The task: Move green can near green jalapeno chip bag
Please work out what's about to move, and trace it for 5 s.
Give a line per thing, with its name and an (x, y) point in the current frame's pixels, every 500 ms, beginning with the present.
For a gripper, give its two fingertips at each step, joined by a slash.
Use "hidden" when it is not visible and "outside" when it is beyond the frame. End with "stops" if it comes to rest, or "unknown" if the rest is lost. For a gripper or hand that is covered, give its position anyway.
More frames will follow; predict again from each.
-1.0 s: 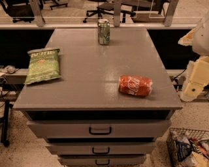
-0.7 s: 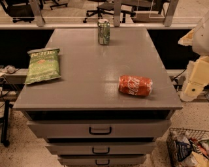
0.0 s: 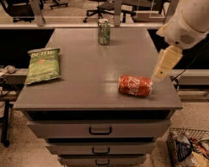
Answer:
robot gripper: (155, 79)/(157, 33) (142, 71)/(148, 27) (133, 67)/(143, 26) (118, 58)/(134, 26) (106, 49)/(126, 25) (101, 40)/(117, 21) (97, 35)/(111, 20) (95, 32)/(106, 20) (95, 29)/(100, 23) (96, 27)/(100, 22) (96, 26)/(100, 20)

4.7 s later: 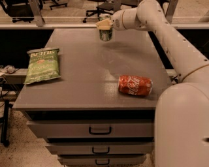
green soda can: (105, 28) (104, 28) (99, 30) (91, 33) (81, 39) (73, 42) (64, 45) (61, 47) (58, 49) stops
robot gripper: (97, 25)/(101, 20) (95, 26)/(99, 20) (90, 28)/(94, 21) (82, 32)/(86, 25) (72, 38)/(76, 31) (63, 41)/(67, 33) (55, 44)/(59, 36) (51, 46)/(56, 37) (47, 49)/(54, 38) (48, 52)/(63, 32) (60, 44)/(77, 19)

